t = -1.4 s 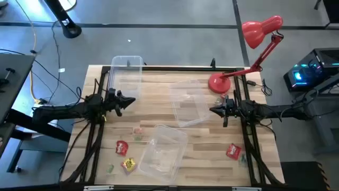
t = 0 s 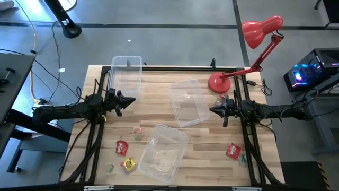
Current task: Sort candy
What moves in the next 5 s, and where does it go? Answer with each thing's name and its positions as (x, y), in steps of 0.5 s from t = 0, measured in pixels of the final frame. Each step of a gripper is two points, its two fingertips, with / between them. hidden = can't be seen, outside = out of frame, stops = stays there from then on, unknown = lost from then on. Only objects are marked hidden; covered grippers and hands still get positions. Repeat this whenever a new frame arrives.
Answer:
robot's right gripper: (209, 109)/(209, 109) (209, 109)/(209, 109) (209, 109)/(209, 109) (209, 109)/(209, 109) (209, 109)/(209, 109) (224, 108)/(224, 108) (232, 148)/(232, 148) (235, 152)/(238, 150) (234, 145)/(237, 143) (232, 148)/(236, 146) (234, 147)/(235, 146)

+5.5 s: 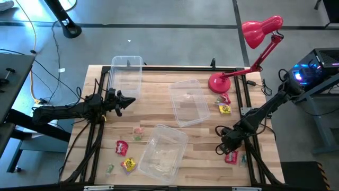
clear plastic container: (189, 102) (189, 102) (189, 102) (189, 102) (189, 102) (189, 102) (193, 101) (198, 99) stops
red candy packet: (231, 157) (209, 145) (201, 124) (194, 103) (194, 104) (194, 104) (199, 104) (203, 104) (207, 104) (204, 103) (201, 102)
robot's right gripper: (231, 151)/(231, 151) (212, 139)/(212, 139) (201, 100)/(201, 100) (194, 100)/(197, 97) (194, 110)/(196, 107) (192, 93)/(192, 93) (205, 95)/(205, 95) (216, 92)/(216, 92) (233, 96)/(233, 96) (231, 98)/(236, 99) (224, 99)/(230, 100)

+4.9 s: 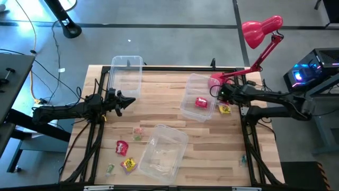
clear plastic container: (200, 98) (200, 98) (200, 97) (198, 97) (198, 97) (198, 97) (199, 97) (204, 98) (209, 99) (212, 100) (212, 100)
clear plastic container: (163, 153) (163, 153) (163, 153) (163, 153) (163, 153) (163, 153) (163, 153) (163, 153) (163, 153) (164, 151) (167, 145)
red candy packet: (201, 102) (201, 102) (201, 102) (200, 101) (199, 101) (199, 101) hidden hidden hidden (210, 104) hidden
red candy packet: (225, 100) (224, 100) (221, 95) (219, 82) (199, 95) (195, 110) hidden hidden hidden (206, 114) (206, 114)
robot's right gripper: (226, 99)/(232, 101) (223, 101)/(227, 101) (228, 95)/(228, 95) (222, 79)/(222, 79) (201, 96)/(202, 95) (187, 106)/(188, 102) (172, 111)/(172, 111) (176, 90)/(176, 90) (186, 96)/(186, 96) (179, 134)/(179, 134) (173, 125)/(173, 125)

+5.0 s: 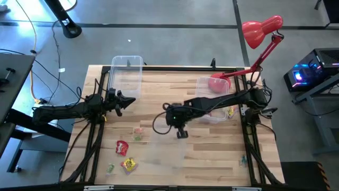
clear plastic container: (212, 100) (212, 100) (212, 100) (212, 100) (212, 100) (212, 100) (212, 100) (212, 100) (212, 100) (209, 99) (200, 98)
clear plastic container: (167, 145) (170, 123) (170, 102) (168, 92) (167, 91) (167, 91) (167, 91) (167, 91) (167, 91) (167, 91) (163, 91)
red candy packet: hidden hidden (209, 104) (209, 104) (209, 104) hidden hidden (209, 104) (209, 104) (207, 104) (199, 103)
red candy packet: (206, 114) (206, 114) (206, 114) (206, 114) (206, 114) (206, 114) hidden (206, 114) (206, 114) (204, 113) (195, 112)
robot's right gripper: (173, 125)/(173, 125) (166, 104)/(166, 104) (165, 84)/(165, 84) (164, 66)/(164, 66) (177, 92)/(177, 92) (180, 111)/(180, 111) (187, 119)/(187, 119) (209, 132)/(209, 132) (236, 124)/(236, 124) (232, 106)/(232, 106) (215, 101)/(215, 101)

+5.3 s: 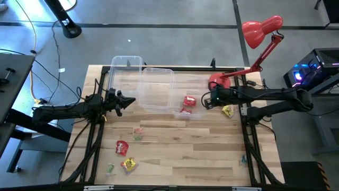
yellow candy packet: (229, 111) (229, 111) hidden hidden hidden (180, 77) (156, 101) hidden (158, 103) stops
robot's left gripper: (135, 99)/(135, 99) (135, 99)/(135, 99) (135, 99)/(135, 99) (135, 99)/(135, 99) (135, 99)/(135, 99) (135, 99)/(135, 99) (135, 99)/(135, 99) (135, 99)/(135, 99) (127, 93)/(127, 93) (130, 136)/(130, 137) (140, 162)/(138, 166)
robot's right gripper: (211, 101)/(211, 101) (225, 105)/(227, 104) (226, 108)/(233, 107) (226, 113)/(231, 112) (222, 103)/(222, 103) (178, 78)/(178, 78) (155, 90)/(157, 88) (151, 100)/(153, 94) (153, 114)/(155, 107) (166, 99)/(170, 92) (183, 111)/(185, 103)

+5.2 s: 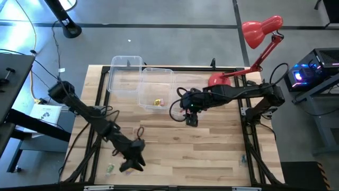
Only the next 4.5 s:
yellow candy packet: (129, 165) (129, 165) (130, 165) (133, 161) (142, 133) (156, 95) (158, 101) stops
robot's left gripper: (145, 166)/(143, 171) (135, 166)/(132, 171) (128, 160)/(125, 165) (132, 162)/(132, 163) (142, 133)/(142, 133) (153, 94)/(153, 96) (147, 101)/(149, 108) (121, 136)/(120, 145) (119, 140)/(119, 148) (122, 150)/(122, 151)

